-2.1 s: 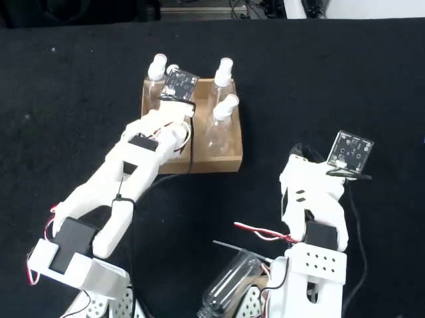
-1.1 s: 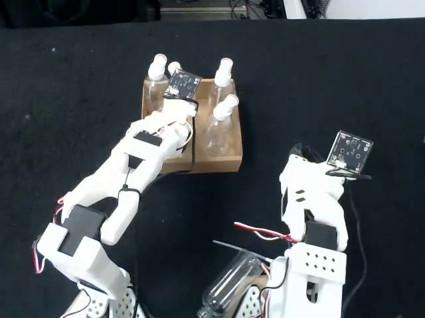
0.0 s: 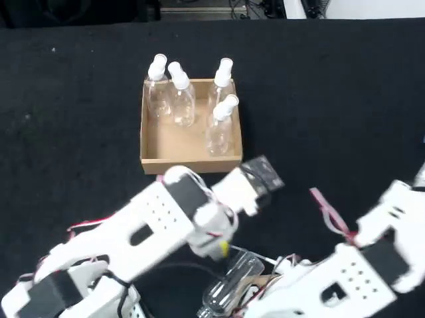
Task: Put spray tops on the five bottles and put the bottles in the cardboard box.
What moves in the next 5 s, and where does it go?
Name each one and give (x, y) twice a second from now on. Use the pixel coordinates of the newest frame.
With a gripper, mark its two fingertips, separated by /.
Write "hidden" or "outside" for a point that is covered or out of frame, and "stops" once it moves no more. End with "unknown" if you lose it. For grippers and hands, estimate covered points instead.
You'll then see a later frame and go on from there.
clear plastic bottle: (231, 284) (231, 284) (218, 293) (205, 274) (166, 239) (117, 225) (105, 233) (107, 220) (104, 212) (103, 216) (102, 220)
left gripper: (218, 244)/(240, 259) (218, 270)/(242, 290) (210, 281)/(226, 303) (200, 262)/(210, 287) (163, 226)/(171, 252) (112, 213)/(122, 237) (94, 223)/(106, 247) (86, 211)/(98, 233) (78, 200)/(93, 213) (77, 204)/(100, 204) (75, 209)/(106, 194)
right gripper: (413, 182)/(421, 181) outside outside outside outside (262, 159)/(274, 147) (263, 229)/(268, 213) (275, 254)/(282, 234) (277, 258)/(284, 239) stops

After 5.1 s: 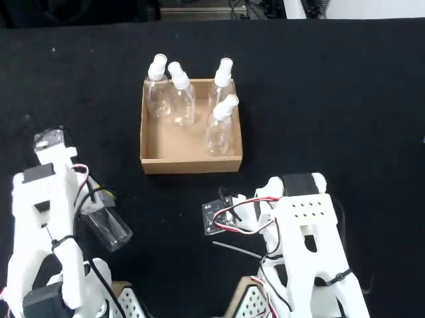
clear plastic bottle: (102, 221) (90, 219) (72, 217) (25, 237) (28, 240) (29, 242) (27, 236) (24, 226) (24, 224) (23, 224) (32, 221)
left gripper: (75, 209)/(108, 192) (71, 205)/(100, 194) (40, 208)/(70, 207) (11, 226)/(40, 229) (13, 235)/(41, 240) (14, 237)/(42, 240) (13, 229)/(41, 230) (11, 217)/(39, 216) (11, 215)/(39, 213) (10, 215)/(37, 213) (17, 209)/(45, 206)
right gripper: (277, 258)/(284, 239) (277, 258)/(284, 239) (277, 258)/(284, 239) (277, 258)/(284, 239) (277, 258)/(284, 239) (277, 258)/(284, 239) (274, 264)/(279, 245) (270, 273)/(269, 254) (271, 270)/(271, 255) (283, 258)/(291, 247) (305, 254)/(316, 245)

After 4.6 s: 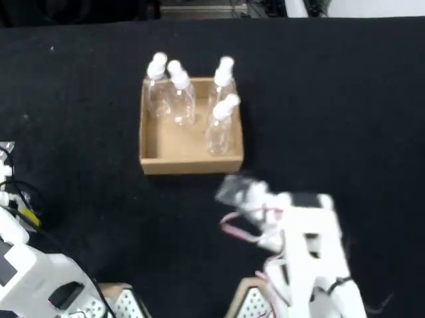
clear plastic bottle: (23, 224) (34, 221) (45, 218) (56, 215) (71, 212) (74, 211) stops
white spray top with tube: hidden hidden hidden (360, 222) (360, 222) (335, 216) (315, 211) (298, 207) (288, 204) (287, 204) (284, 207)
left gripper: (9, 215)/(37, 213) (19, 208)/(47, 205) (29, 200)/(56, 196) (39, 193)/(66, 187) (54, 194)/(81, 189) (57, 195)/(84, 189) stops
right gripper: (286, 256)/(296, 244) (310, 254)/(322, 246) (334, 251)/(348, 247) (359, 249)/(374, 248) (368, 247)/(387, 246) (346, 236)/(368, 238) (327, 232)/(349, 232) (312, 231)/(332, 227) (308, 226)/(328, 220) (305, 226)/(324, 218) (306, 227)/(324, 219)

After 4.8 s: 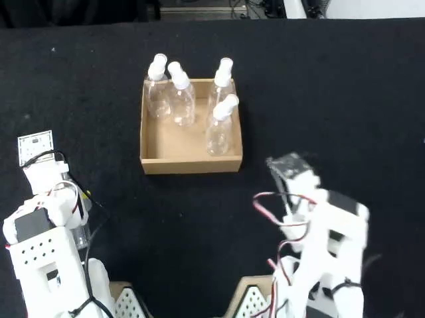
white spray top with tube: (287, 205) (280, 210) (277, 213) (280, 210) (284, 205) (287, 206) (305, 211) (342, 211) (345, 212) (348, 215) (354, 222)
left gripper: (58, 195)/(85, 190) (59, 195)/(85, 190) (59, 195)/(86, 190) (59, 195)/(86, 190) (66, 193)/(92, 189) stops
right gripper: (301, 227)/(319, 219) (314, 226)/(332, 219) (318, 226)/(336, 219) (305, 230)/(323, 220) (324, 223)/(342, 216) (299, 216)/(317, 207) (306, 227)/(324, 218) (342, 229)/(362, 227) (353, 235)/(373, 233) (349, 236)/(368, 231) (348, 235)/(361, 225)

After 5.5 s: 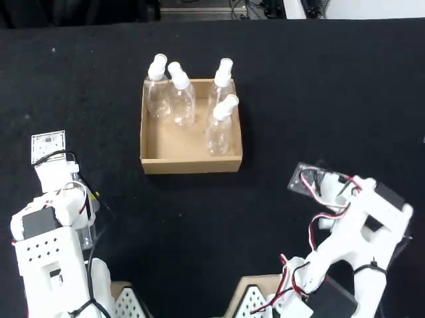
clear plastic bottle: (82, 212) (82, 212) (82, 212) (82, 212) (82, 212) (82, 212) (82, 212) (77, 187) (95, 166) (149, 159) (170, 156)
white spray top with tube: (360, 229) (364, 236) (368, 235) (377, 230) hidden hidden hidden hidden (298, 124) (218, 77) (185, 61)
left gripper: (68, 194)/(94, 191) (68, 194)/(94, 191) (68, 194)/(94, 191) (68, 194)/(94, 191) (68, 194)/(94, 191) (68, 194)/(94, 191) (68, 194)/(94, 191) (63, 172)/(94, 171) (83, 150)/(116, 154) (140, 137)/(173, 147) (161, 133)/(195, 146)
right gripper: (346, 234)/(354, 218) (345, 236)/(353, 221) (346, 232)/(356, 219) (351, 224)/(365, 216) (354, 215)/(368, 212) (356, 214)/(369, 212) (358, 218)/(370, 217) (339, 172)/(354, 170) (290, 117)/(310, 111) (203, 71)/(230, 55) (166, 55)/(196, 37)

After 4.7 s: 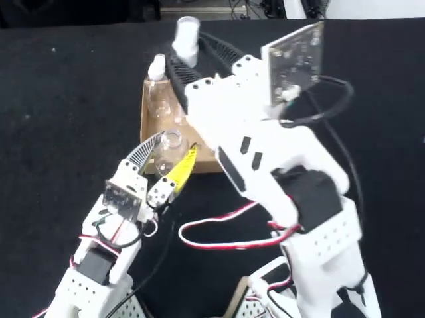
clear plastic bottle: (171, 156) (170, 155) (169, 154) (166, 154) (151, 150) (136, 147) (95, 143) (61, 125) (14, 141) hidden hidden
white spray top with tube: (187, 58) (184, 63) (178, 72) (160, 93) (146, 105) (132, 116) (87, 123) (49, 104) (10, 132) hidden hidden
left gripper: (163, 132)/(196, 144) (160, 134)/(195, 147) (157, 136)/(194, 148) (153, 135)/(190, 147) (137, 132)/(174, 140) (121, 129)/(159, 133) (77, 127)/(114, 121) (41, 110)/(78, 99) (7, 135)/(31, 122) (0, 156)/(7, 140) (0, 169)/(0, 152)
right gripper: (169, 53)/(197, 32) (165, 56)/(196, 40) (158, 62)/(190, 50) (153, 83)/(179, 70) (190, 94)/(214, 85) (227, 105)/(248, 99) (259, 131)/(274, 127) (264, 148)/(273, 145) stops

